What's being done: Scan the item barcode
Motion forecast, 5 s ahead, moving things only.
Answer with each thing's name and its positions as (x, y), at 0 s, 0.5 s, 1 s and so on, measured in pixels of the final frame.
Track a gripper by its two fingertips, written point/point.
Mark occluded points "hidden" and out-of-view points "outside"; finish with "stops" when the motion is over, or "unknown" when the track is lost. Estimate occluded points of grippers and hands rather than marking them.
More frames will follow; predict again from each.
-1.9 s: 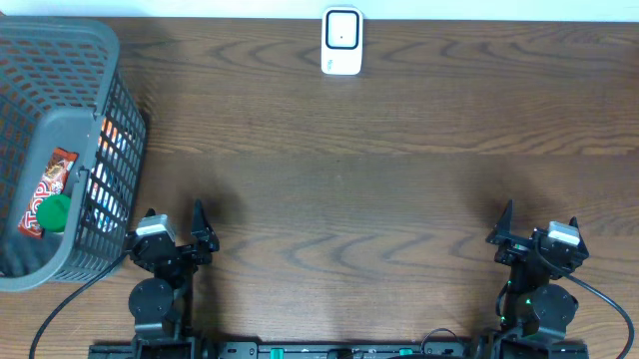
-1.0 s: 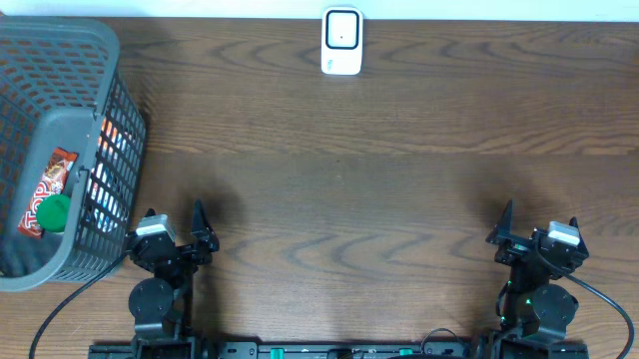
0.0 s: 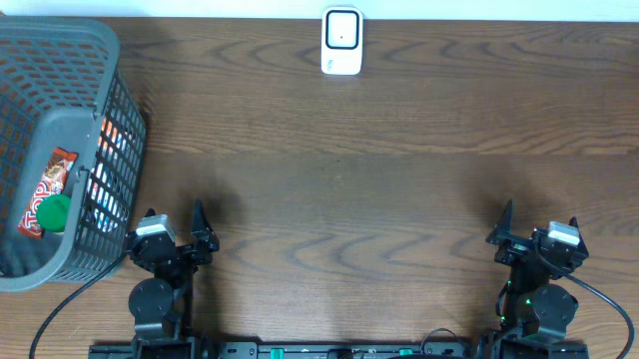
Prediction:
left gripper: (151, 208)/(198, 199) (151, 208)/(198, 199) (150, 208)/(197, 199) (158, 211)/(206, 203) (163, 184)/(213, 179) (179, 127)/(230, 131) (66, 66)/(116, 56) (0, 140)/(14, 148) (38, 166)/(34, 193) (54, 171)/(44, 204) (63, 170)/(51, 206)

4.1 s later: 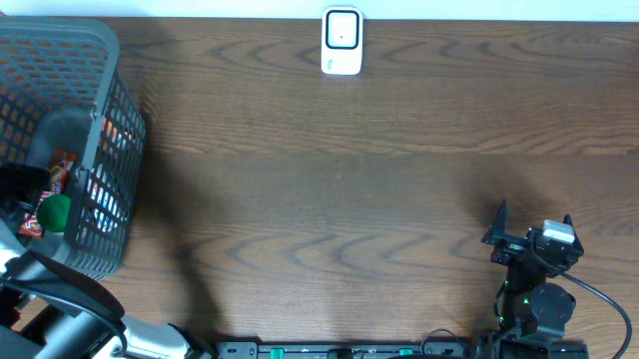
small jar with green lid: (57, 213) (58, 211) (59, 209) (60, 207) (59, 206) (61, 203) hidden (80, 221) (70, 224) (61, 222) (60, 219)
left gripper: (46, 172)/(38, 202) (56, 171)/(45, 204) (65, 170)/(52, 206) (70, 170)/(56, 207) (58, 171)/(45, 205) (72, 170)/(58, 206) (79, 180)/(66, 216) (82, 193)/(68, 227) (80, 191)/(63, 224) (77, 183)/(57, 215) (70, 181)/(50, 215)

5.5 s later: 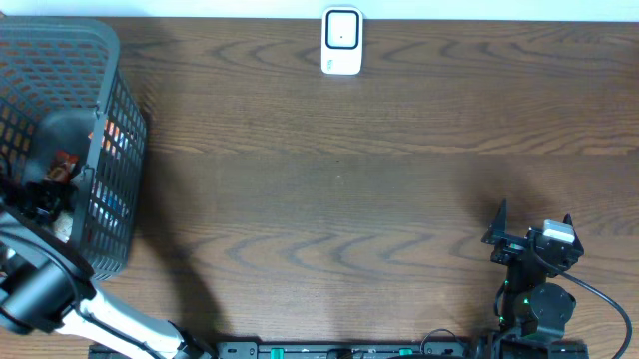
small jar with green lid: (61, 220) (61, 223) (14, 173) (145, 148) (264, 145) (316, 172) (336, 170) (328, 155) (320, 156) (323, 159) (327, 163)
left gripper: (77, 199)/(46, 221) (76, 211)/(46, 228) (19, 150)/(6, 192) (156, 127)/(131, 167) (277, 129)/(244, 159) (334, 163)/(298, 179) (350, 160)/(321, 179) (342, 144)/(315, 167) (338, 145)/(305, 166) (348, 150)/(309, 171) (359, 155)/(316, 176)

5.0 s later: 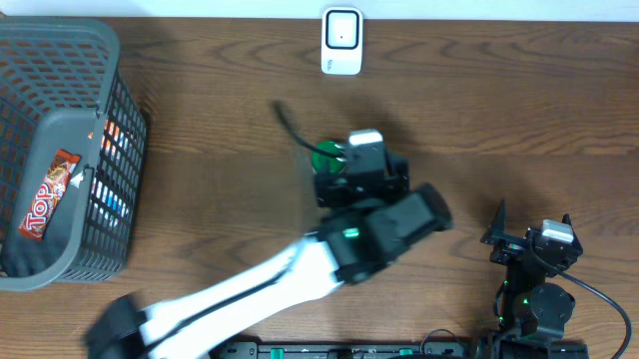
left gripper: (359, 155)/(316, 176) (108, 152)/(68, 148) (66, 120)/(45, 147) (74, 139)/(59, 172) (68, 154)/(56, 185) (44, 141)/(35, 172) (20, 127)/(14, 160) outside (56, 148)/(49, 186) (64, 169)/(56, 193) (34, 139)/(27, 171)

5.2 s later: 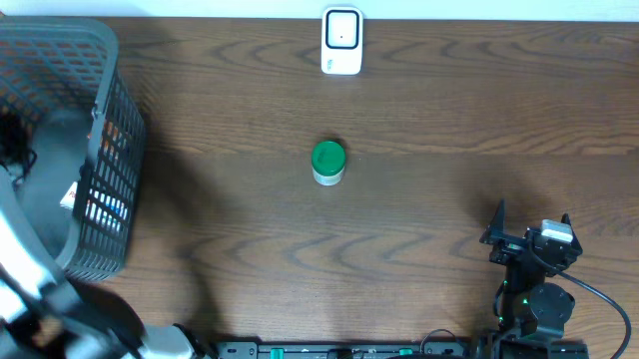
white Panadol box: (94, 205) (94, 205) (94, 205) (94, 205) (94, 205) (94, 205) (94, 206) (94, 207) (107, 189) (124, 167) (156, 151)
left gripper: (22, 128)/(16, 162) (196, 152)/(186, 172) (371, 177)/(355, 183) (279, 162)/(263, 179) (121, 137)/(105, 170) (29, 137)/(8, 179) (53, 157)/(37, 192) (76, 177)/(66, 205) (92, 162)/(80, 190) (106, 137)/(90, 169) (139, 122)/(120, 154)

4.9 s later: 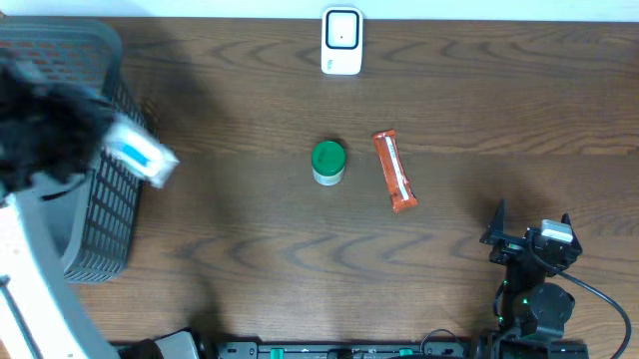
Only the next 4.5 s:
white Panadol box: (137, 149) (235, 161) (267, 189) (270, 195) stops
small orange and white packet: hidden (111, 138) (111, 138) (111, 138) (111, 138) (111, 138) (111, 138) (86, 138) (55, 138) (24, 138)
left gripper: (118, 118)/(98, 152) (226, 138)/(210, 165) (264, 172)/(251, 196) (271, 152)/(245, 180) (208, 129)/(181, 160) (128, 109)/(103, 143) (100, 107)/(80, 134) (84, 113)/(66, 138) (56, 116)/(39, 143) (28, 118)/(12, 148)

